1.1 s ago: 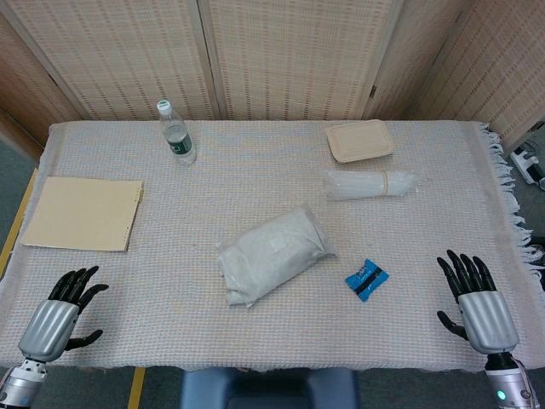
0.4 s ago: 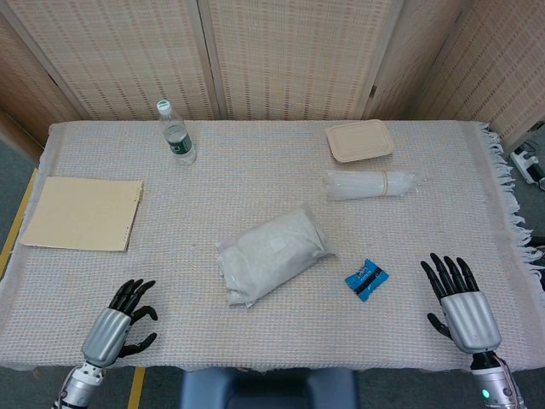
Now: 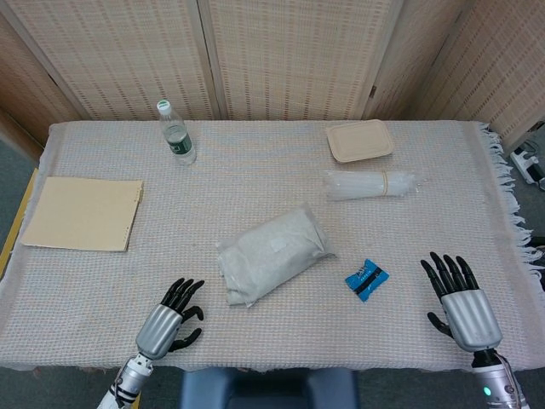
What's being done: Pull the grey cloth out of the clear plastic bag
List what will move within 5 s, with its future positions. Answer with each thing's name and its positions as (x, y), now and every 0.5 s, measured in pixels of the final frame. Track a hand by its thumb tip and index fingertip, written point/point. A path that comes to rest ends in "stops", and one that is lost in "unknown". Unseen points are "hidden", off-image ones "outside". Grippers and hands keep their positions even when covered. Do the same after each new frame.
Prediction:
grey cloth: (271, 256) (271, 256) (271, 256) (271, 256) (271, 256) (272, 257) (271, 255) (270, 254) (268, 253) (245, 258) (209, 266)
clear plastic bag: (274, 255) (274, 255) (274, 255) (274, 255) (274, 255) (275, 256) (274, 255) (272, 254) (270, 253) (294, 250) (334, 245)
left robot hand: (201, 330)/(202, 320) (226, 317)/(228, 307) (233, 306)/(234, 291) (236, 303)/(237, 293) (237, 305)/(238, 299) (238, 308)/(239, 302) (232, 302)/(234, 295) (229, 297)/(231, 291) (227, 295)/(229, 289) (195, 283)/(197, 277) (143, 265)/(145, 258)
right robot hand: (428, 314)/(422, 261) (429, 314)/(421, 261) (428, 314)/(420, 262) (429, 314)/(422, 262) (414, 313)/(401, 262) (367, 286)/(364, 267) (344, 266)/(341, 252) (332, 259)/(332, 248) (327, 256)/(328, 249) (352, 251)/(353, 245) (396, 244)/(397, 238)

